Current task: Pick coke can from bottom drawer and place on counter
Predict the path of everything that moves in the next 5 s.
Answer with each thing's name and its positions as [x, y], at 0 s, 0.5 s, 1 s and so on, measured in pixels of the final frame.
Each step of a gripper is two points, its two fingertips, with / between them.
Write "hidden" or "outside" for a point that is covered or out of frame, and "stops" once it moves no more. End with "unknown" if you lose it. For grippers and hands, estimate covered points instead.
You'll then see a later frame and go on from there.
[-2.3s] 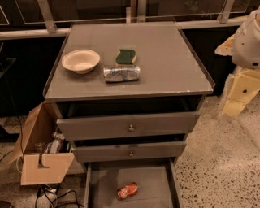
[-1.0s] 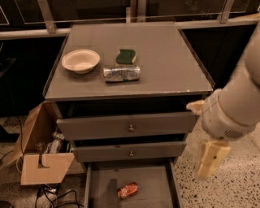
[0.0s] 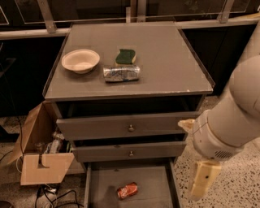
robot gripper with yellow fingers: [178, 124]/[194, 198] [170, 139]/[183, 202] [161, 155]/[172, 206] [155, 168]/[163, 206] [154, 169]/[158, 206] [152, 171]/[157, 206] [152, 169]/[156, 206] [155, 167]/[157, 206] [153, 168]/[154, 206] [152, 170]/[151, 206] [151, 173]/[148, 206]

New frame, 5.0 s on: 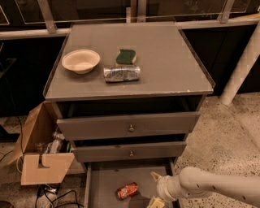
robot gripper with yellow fingers: [151, 173]/[148, 206] [145, 174]/[142, 206] [142, 173]/[139, 206] [139, 170]/[136, 206] [137, 167]/[134, 205] [134, 168]/[132, 205] [133, 169]/[130, 205] [132, 170]/[129, 205] [130, 171]/[128, 206] [130, 173]/[129, 206] [130, 174]/[129, 206]

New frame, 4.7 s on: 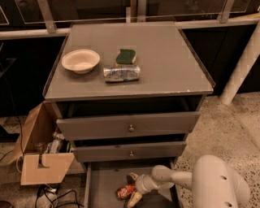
red coke can: [128, 191] [127, 191] [125, 192] [124, 192] [124, 192] [125, 194] [128, 195] [131, 193] [135, 190] [141, 187] [151, 180]
robot gripper with yellow fingers: [130, 173]/[129, 206] [129, 176]/[128, 205] [126, 183]/[126, 199] [126, 184]/[125, 198] [126, 185]/[125, 199] [128, 187]/[126, 201] [132, 187]/[128, 203] [136, 185]/[131, 201] [140, 183]/[135, 199] [146, 180]/[141, 196] [156, 174]/[151, 190]

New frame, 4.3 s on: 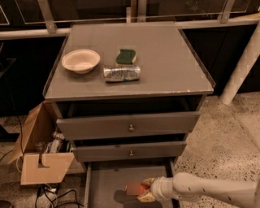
red coke can: [137, 189] [148, 182] [158, 176] [163, 171] [163, 169] [172, 164] [176, 162] [177, 159] [184, 150] [189, 145] [194, 140]
robot gripper with yellow fingers: [142, 182]/[137, 198] [153, 176]/[147, 192] [163, 170]/[157, 186] [169, 167]/[163, 183] [169, 163]/[162, 180] [178, 158]/[170, 176] [182, 156]/[174, 175] [183, 153]/[174, 171] [191, 145]/[182, 163] [196, 139]/[186, 158] [201, 134]/[191, 154]

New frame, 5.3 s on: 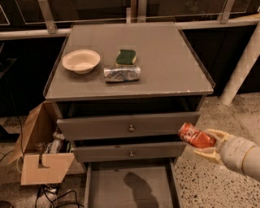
red coke can: [197, 136] [199, 129] [202, 120] [208, 107] [222, 87] [217, 82] [212, 76] [210, 70] [211, 71] [198, 69] [196, 66]
robot gripper with yellow fingers: [205, 131]/[194, 151] [208, 123]/[196, 144] [211, 115]/[197, 135] [219, 103]/[201, 121] [233, 84]/[212, 101] [229, 81]/[206, 94] [225, 77]/[201, 87] [223, 70]/[198, 79] [224, 72]/[199, 80] [210, 72]/[186, 76] [208, 70]/[183, 71]

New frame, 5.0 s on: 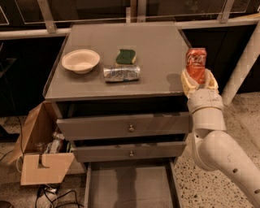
red coke can: [196, 66] [199, 66] [199, 64] [196, 64] [198, 64] [203, 57] [210, 41] [212, 43] [205, 46] [197, 54] [190, 60]
robot gripper with yellow fingers: [208, 70]/[183, 71] [211, 71]/[186, 70] [209, 70]/[185, 67] [206, 72]/[183, 67] [207, 72]/[184, 66] [213, 63]/[189, 60] [223, 46]/[198, 47] [225, 48]/[201, 50] [218, 50]/[195, 54] [208, 57]/[187, 63] [201, 63]/[182, 69]

